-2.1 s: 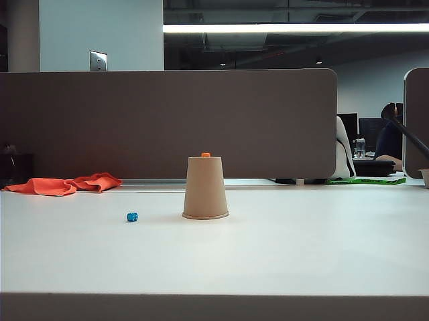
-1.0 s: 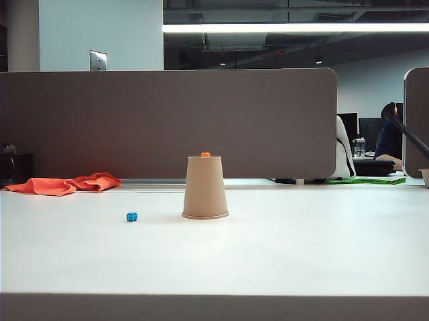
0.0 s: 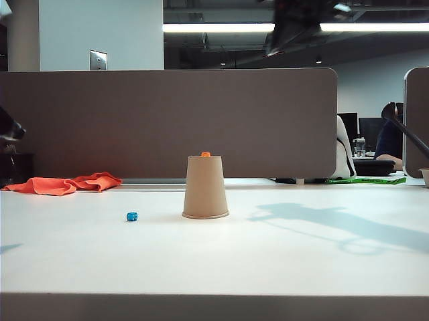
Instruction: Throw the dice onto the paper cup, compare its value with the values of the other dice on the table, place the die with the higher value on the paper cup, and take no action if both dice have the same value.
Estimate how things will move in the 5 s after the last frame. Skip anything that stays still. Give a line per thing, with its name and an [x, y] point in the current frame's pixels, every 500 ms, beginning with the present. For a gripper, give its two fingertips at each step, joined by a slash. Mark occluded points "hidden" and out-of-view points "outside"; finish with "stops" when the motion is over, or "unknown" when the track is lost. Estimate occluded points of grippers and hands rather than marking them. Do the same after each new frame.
orange die: [206, 156] [206, 156] [206, 156] [206, 156] [207, 156] [212, 155] [213, 156] [214, 155] [213, 149] [222, 140] [258, 145]
robot's left gripper: [18, 134]/[19, 134] [23, 139]/[25, 139] [30, 148]/[31, 148] [30, 147]/[32, 147] stops
robot's right gripper: [266, 54]/[268, 54] [229, 112]/[231, 112] [212, 132]/[216, 133] [200, 134]/[211, 136] [192, 149]/[208, 150] [196, 156]/[212, 155] [198, 159]/[214, 159] [202, 160]/[211, 160] [201, 152]/[209, 152] [205, 143]/[213, 142] [251, 147]/[259, 145]

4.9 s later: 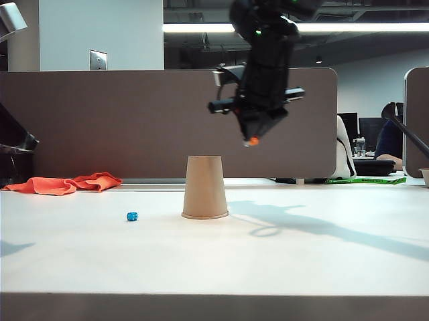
orange die: [253, 141] [272, 155] [281, 201] [324, 206] [342, 209] stops
robot's left gripper: [33, 145]/[34, 145] [33, 146]/[34, 146] [35, 145]/[36, 145] [35, 145]/[36, 145] [35, 145]/[36, 145] [35, 145]/[36, 145] [35, 145]/[36, 145] [35, 145]/[36, 145] [40, 133]/[41, 133] [64, 159]/[65, 159] [92, 168]/[96, 169]
robot's right gripper: [243, 145]/[251, 143] [261, 159]/[269, 158] [261, 181]/[277, 178] [267, 181]/[283, 177] [319, 190]/[329, 187] [334, 194]/[337, 193] [335, 193]/[339, 192] [332, 193]/[343, 191] [338, 129]/[340, 129] [361, 104]/[363, 103] [369, 115]/[372, 115]

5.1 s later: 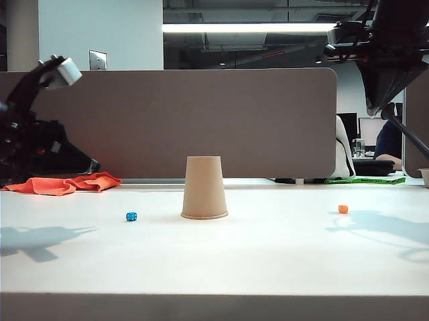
robot's left gripper: [95, 169]/[100, 170] [108, 183]/[114, 185] [115, 199]/[122, 205] [120, 191]/[133, 198] [128, 203]/[141, 208] [128, 213]/[140, 219] [130, 210]/[142, 216] [132, 215]/[144, 220] [132, 217]/[140, 220] [134, 216]/[140, 217] [153, 167]/[158, 168]
robot's right gripper: [370, 116]/[372, 115] [372, 104]/[374, 104] [375, 110]/[378, 110] [374, 110]/[376, 110] [373, 110]/[376, 110] [373, 110]/[376, 110] [372, 110]/[375, 110] stops

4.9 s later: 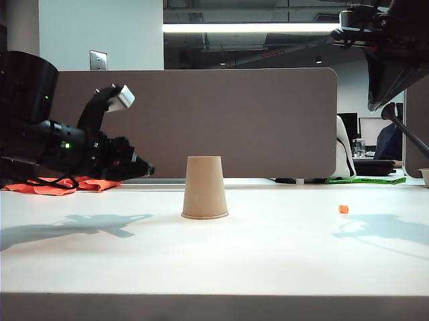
blue die: hidden hidden hidden hidden [196, 135] [198, 142] [201, 145] [205, 147] [205, 153] stops
robot's left gripper: [150, 172]/[155, 173] [166, 115]/[171, 115] [196, 108]/[201, 108] [201, 130]/[205, 131] [196, 134]/[200, 135] [198, 136]/[203, 137] [203, 139]/[207, 140] [212, 140]/[216, 140] [205, 148]/[212, 149] [204, 147]/[211, 148] [192, 97]/[197, 98]

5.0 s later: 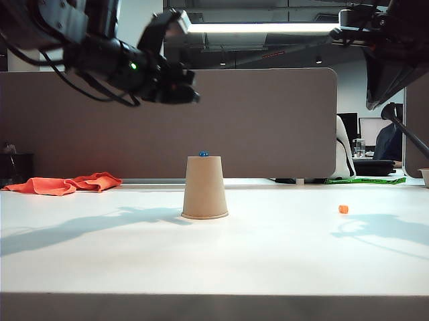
robot's left gripper: [191, 96]/[193, 96] [111, 82]/[112, 82] [83, 71]/[84, 71] [52, 58]/[54, 58] [29, 30]/[30, 30] outside outside outside outside outside outside
robot's right gripper: [369, 108]/[371, 108] [404, 62]/[407, 63] outside outside outside outside outside outside outside stops

